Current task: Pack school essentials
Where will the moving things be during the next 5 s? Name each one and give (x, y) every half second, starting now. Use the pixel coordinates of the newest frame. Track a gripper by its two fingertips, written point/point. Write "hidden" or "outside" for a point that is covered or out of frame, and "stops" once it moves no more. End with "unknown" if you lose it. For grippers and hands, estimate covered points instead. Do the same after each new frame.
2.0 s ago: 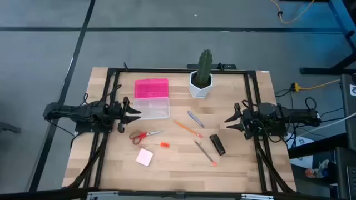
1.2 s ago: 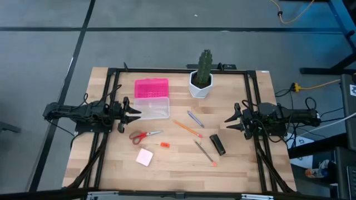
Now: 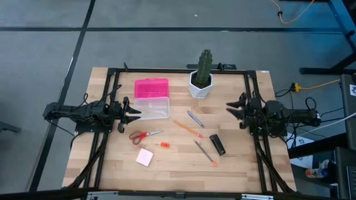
blue pen: (195, 119) (195, 119) (195, 119) (195, 119) (195, 119) (190, 117) (176, 112) (162, 107) (153, 110) (152, 116) (152, 116)
robot's left gripper: (141, 113)/(141, 117) (141, 112)/(141, 116) (136, 103)/(136, 107) (136, 101)/(135, 105) (136, 101)/(135, 105) (141, 108)/(141, 112) stops
robot's right gripper: (226, 109)/(226, 104) (226, 104)/(226, 100) (211, 106)/(213, 102) (194, 120)/(197, 117) (195, 124)/(199, 122) (197, 124)/(200, 121) (195, 120)/(196, 120) (163, 106)/(163, 106) (156, 110)/(157, 109) (156, 111)/(159, 107) (185, 113)/(187, 108)

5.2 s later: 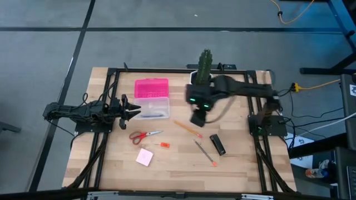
robot's right gripper: (197, 116)/(200, 111) (215, 136)/(218, 133) (208, 142)/(209, 141) (213, 142)/(213, 142) (209, 142)/(209, 142) (207, 138)/(207, 138) (229, 139)/(229, 139) (226, 157)/(226, 157) (227, 155)/(227, 155) (224, 153)/(230, 151) (221, 154)/(231, 149)

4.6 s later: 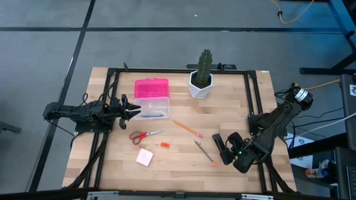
black stapler: (220, 144) (220, 144) (220, 144) (217, 143) (192, 124) (163, 104) (154, 103) (152, 105) stops
robot's right gripper: (224, 153)/(231, 149) (220, 153)/(231, 148) (219, 152)/(227, 149) (219, 152)/(223, 150) (199, 133)/(203, 130) (166, 111)/(169, 109) (158, 108)/(160, 105) (158, 109)/(159, 105) (158, 108)/(159, 100) (167, 112)/(171, 107) (193, 132)/(196, 126)

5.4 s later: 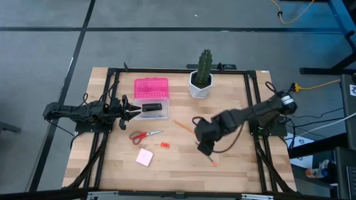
dark pencil with orange eraser: (205, 153) (205, 153) (205, 152) (200, 148) (191, 139) (186, 135) stops
robot's right gripper: (206, 144)/(209, 139) (205, 159)/(209, 156) (203, 154)/(207, 151) (200, 145)/(201, 145) (188, 129)/(188, 129) (182, 128)/(183, 127) (178, 140)/(180, 137) (173, 137)/(176, 132) (171, 132)/(178, 124) (182, 137)/(188, 127) (186, 139)/(192, 130)

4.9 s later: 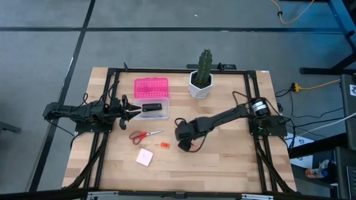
orange pencil: hidden hidden (190, 127) (190, 127) (190, 127) (191, 127) (191, 126) (191, 126) (191, 128) (189, 126) (180, 121)
dark pencil with orange eraser: (185, 135) (188, 133) (191, 130) (193, 131) (193, 131) (193, 131) (193, 130) (193, 130) (193, 131) (190, 130) (183, 129)
robot's right gripper: (184, 141)/(190, 132) (185, 137)/(190, 127) (191, 136)/(196, 125) (198, 140)/(204, 132) (195, 140)/(200, 131) (197, 140)/(202, 133) (199, 138)/(203, 133) (200, 136)/(203, 134) (199, 134)/(199, 134) (196, 134)/(196, 133) (187, 129)/(187, 128)

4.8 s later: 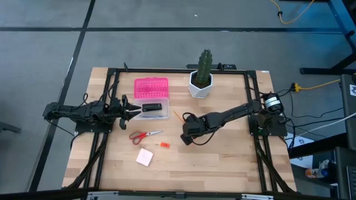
orange pencil: (185, 123) (174, 118) (163, 114) (156, 111) (154, 113) stops
dark pencil with orange eraser: (185, 128) (179, 130) (174, 133) (170, 134) (170, 134) (170, 134) (170, 134) (170, 134) (170, 134) (181, 133) (191, 132)
robot's right gripper: (191, 133)/(192, 133) (177, 118)/(177, 117) (158, 111)/(158, 111) (159, 114)/(160, 113) (164, 114)/(165, 112) (183, 125)/(185, 123) (177, 125)/(179, 123) (164, 138)/(166, 135) (169, 137)/(170, 135) (190, 129)/(191, 126) (210, 128)/(212, 126)

